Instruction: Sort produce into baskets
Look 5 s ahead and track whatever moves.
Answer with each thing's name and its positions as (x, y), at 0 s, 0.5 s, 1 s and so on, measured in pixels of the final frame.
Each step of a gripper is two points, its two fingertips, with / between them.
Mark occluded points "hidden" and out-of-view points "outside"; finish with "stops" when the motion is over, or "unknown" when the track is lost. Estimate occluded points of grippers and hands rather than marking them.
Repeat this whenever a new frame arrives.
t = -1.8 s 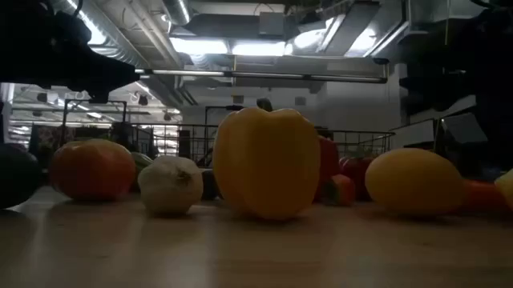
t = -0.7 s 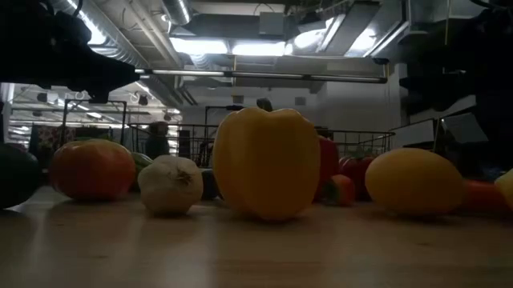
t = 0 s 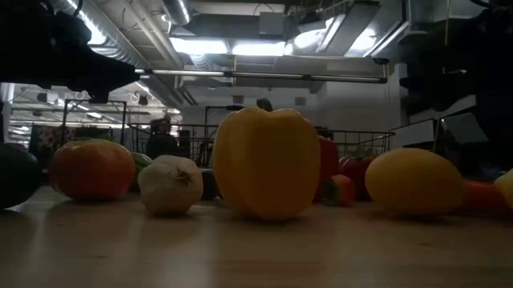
robot's right gripper: (419, 61)/(402, 86) (425, 56)/(404, 82) (426, 38)/(404, 73) (408, 5)/(391, 37) (370, 48)/(358, 63) (360, 108)/(349, 111) (363, 152)/(350, 147) (362, 169)/(350, 161) (358, 171)/(349, 166) (359, 171)/(350, 167) (352, 167)/(344, 163)

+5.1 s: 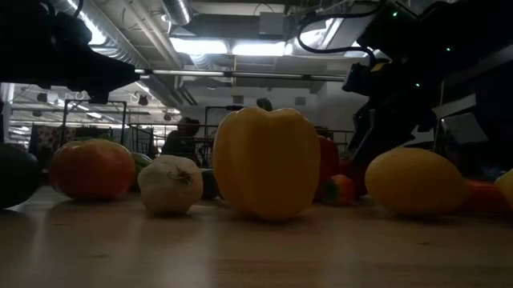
small red tomato: (358, 178) (358, 178) (358, 178) (358, 178) (350, 166) (337, 146) (322, 122) (318, 115) (332, 144) (335, 165) (333, 171)
robot's right gripper: (353, 168)/(345, 164) (354, 169)/(347, 164) (360, 172)/(354, 169) (359, 172)/(354, 169) (352, 163)/(347, 161) (331, 127)/(327, 123) (306, 91)/(309, 87) (314, 107)/(319, 105) (329, 143)/(335, 141) (326, 160)/(333, 158) (325, 165)/(331, 163)

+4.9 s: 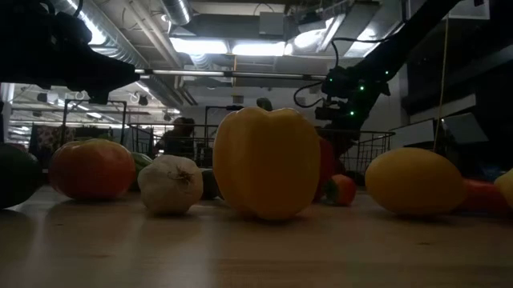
robot's right gripper: (325, 165)/(331, 163) (324, 165)/(331, 163) (323, 164)/(330, 163) (320, 159)/(328, 158) (314, 117)/(321, 125) (324, 91)/(321, 104) (333, 63)/(316, 83) (383, 55)/(358, 86) (485, 94)/(446, 122) outside/(511, 133) outside

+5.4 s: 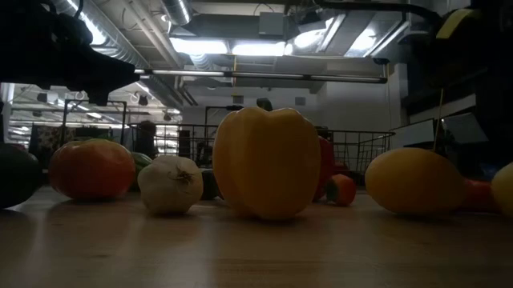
yellow lemon: (508, 190) (510, 188) (507, 173) (456, 107) (362, 90) (339, 109) (341, 135) (341, 152) (341, 157) (345, 166) (357, 177)
robot's right gripper: outside outside outside (432, 82)/(438, 110) (331, 80)/(341, 91) (337, 106)/(348, 104) (336, 135)/(346, 136) (329, 153)/(337, 155) (329, 161)/(336, 162) (331, 162)/(340, 161) (332, 163)/(342, 161)

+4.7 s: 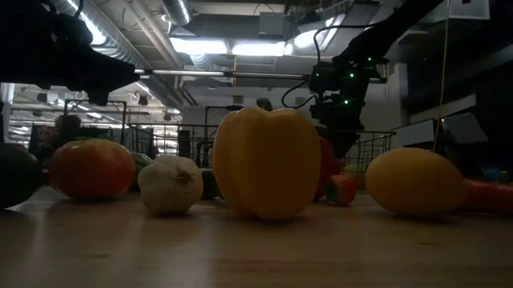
yellow lemon: (350, 176) (361, 178) stops
dark green cucumber: (200, 184) (200, 184) (200, 184) (200, 184) (200, 184) (200, 184) (200, 184) (217, 156) (233, 127) (249, 99) (237, 111)
large red-orange tomato: (92, 170) (92, 170) (92, 170) (92, 170) (92, 170) (92, 170) (92, 170) (88, 169) (85, 169) stops
robot's left gripper: (138, 76)/(134, 69) (139, 59)/(134, 51) (148, 30)/(143, 21) (198, 33)/(192, 24) (236, 72)/(230, 60) (214, 150)/(199, 150) (198, 182)/(179, 186) (192, 192)/(177, 194) (215, 160)/(207, 160) (259, 106)/(256, 104) (239, 110)/(240, 112)
robot's right gripper: (330, 162)/(341, 161) (334, 162)/(343, 161) (333, 122)/(342, 122) (343, 82)/(351, 85) (347, 74)/(353, 82) (344, 57)/(344, 73) (344, 56)/(343, 72) (345, 56)/(344, 73) (349, 59)/(348, 76) (357, 63)/(355, 81) (366, 82)/(362, 103)

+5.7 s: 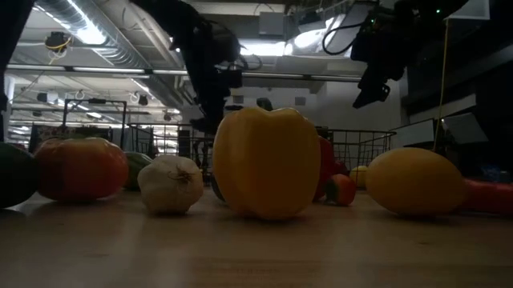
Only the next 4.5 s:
dark green cucumber: (220, 126) (220, 147) (220, 154) (220, 158) (221, 162) (221, 166) (225, 174) stops
robot's left gripper: (222, 133)/(223, 134) (222, 153)/(222, 155) (223, 159)/(223, 160) (222, 150)/(223, 151) (218, 150)/(219, 150) (215, 155)/(218, 155) (216, 153)/(220, 154) (219, 146)/(222, 147) (237, 105)/(240, 104) (220, 103)/(215, 97)

